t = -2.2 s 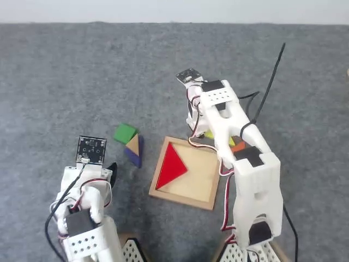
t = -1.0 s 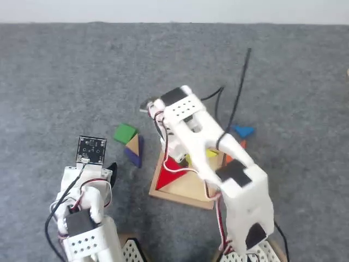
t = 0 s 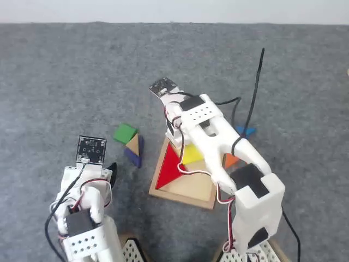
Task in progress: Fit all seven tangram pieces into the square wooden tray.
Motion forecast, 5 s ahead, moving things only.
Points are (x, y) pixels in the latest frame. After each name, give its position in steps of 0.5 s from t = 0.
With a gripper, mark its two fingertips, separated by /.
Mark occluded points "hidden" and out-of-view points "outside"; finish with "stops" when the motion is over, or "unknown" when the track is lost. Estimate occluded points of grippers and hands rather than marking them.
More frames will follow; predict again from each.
right gripper: (179, 151)/(197, 141) (178, 155)/(196, 144) (179, 159)/(197, 147) (182, 162)/(200, 150) (184, 159)/(201, 148) (185, 157)/(202, 147) (202, 157)/(220, 149) (222, 157)/(243, 152) (230, 157)/(251, 153) (228, 161)/(249, 157) (227, 161)/(247, 156)

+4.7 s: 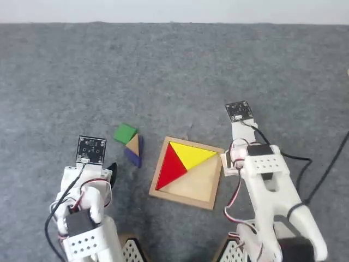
orange parallelogram: hidden hidden hidden hidden (238, 153) hidden (247, 153) (247, 153) (250, 154) (257, 155) (261, 159)
right gripper: (227, 163)/(248, 158) (227, 159)/(247, 155) (226, 156)/(246, 151) (227, 153)/(245, 149) (229, 152)/(244, 148) (230, 152)/(244, 149) (239, 153)/(254, 151) (237, 151)/(252, 148) (241, 151)/(257, 150) (251, 153)/(266, 154) (255, 155)/(270, 156)

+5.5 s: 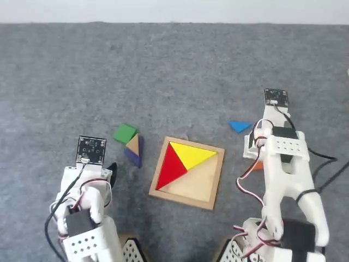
right gripper: (257, 156)/(272, 158) (255, 162)/(270, 163) (252, 158)/(267, 159) (254, 158)/(269, 159) (256, 159)/(271, 160) (258, 159)/(273, 160) (257, 159)/(272, 160) (255, 159)/(271, 160) (253, 155)/(270, 157) (252, 152)/(270, 153) (251, 153)/(271, 155)

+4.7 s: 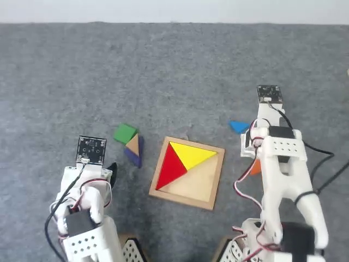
orange parallelogram: (262, 163) (262, 163) (262, 163) (262, 163) (254, 164) (234, 164) (214, 164) (207, 165) stops
right gripper: (251, 151)/(270, 152) (252, 155)/(271, 156) (251, 163)/(270, 164) (255, 160)/(270, 162) (248, 163)/(263, 163) (229, 162)/(244, 163) (209, 162)/(224, 164) (202, 162)/(216, 164) stops

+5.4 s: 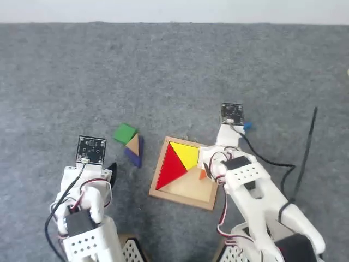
left gripper: (94, 164)/(115, 163) (94, 164)/(115, 163) (94, 164)/(115, 163) (94, 164)/(115, 163) (94, 164)/(115, 163) (95, 164)/(116, 165) (98, 165)/(119, 167) (101, 166)/(122, 169) (91, 154)/(117, 165) (102, 142)/(132, 152) (119, 140)/(149, 148)
right gripper: (203, 164)/(218, 166) (206, 165)/(221, 167) (208, 166)/(225, 167) (216, 169)/(233, 171) (240, 154)/(258, 156) (253, 148)/(271, 150) (253, 153)/(271, 154) (252, 159)/(270, 159) (263, 178)/(281, 180) (267, 183)/(284, 185) (269, 185)/(286, 187)

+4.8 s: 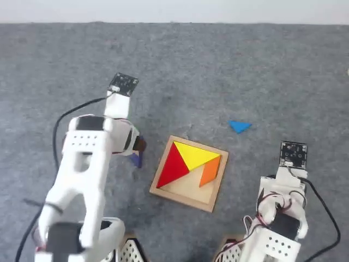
small tan triangle: (134, 145) hidden (134, 145) (130, 146) (129, 140) hidden hidden hidden (197, 176) stops
green square: hidden hidden hidden hidden hidden (112, 124) (116, 127) (120, 129) (123, 132) (123, 134) (123, 135)
left gripper: (113, 136)/(144, 145) (122, 141)/(151, 149) (120, 140)/(148, 146) (122, 141)/(140, 146) (122, 135)/(139, 139) (163, 153)/(178, 160) (169, 153)/(185, 160) (175, 152)/(192, 160) (173, 149)/(192, 157) (141, 137)/(160, 145) (115, 128)/(135, 135)

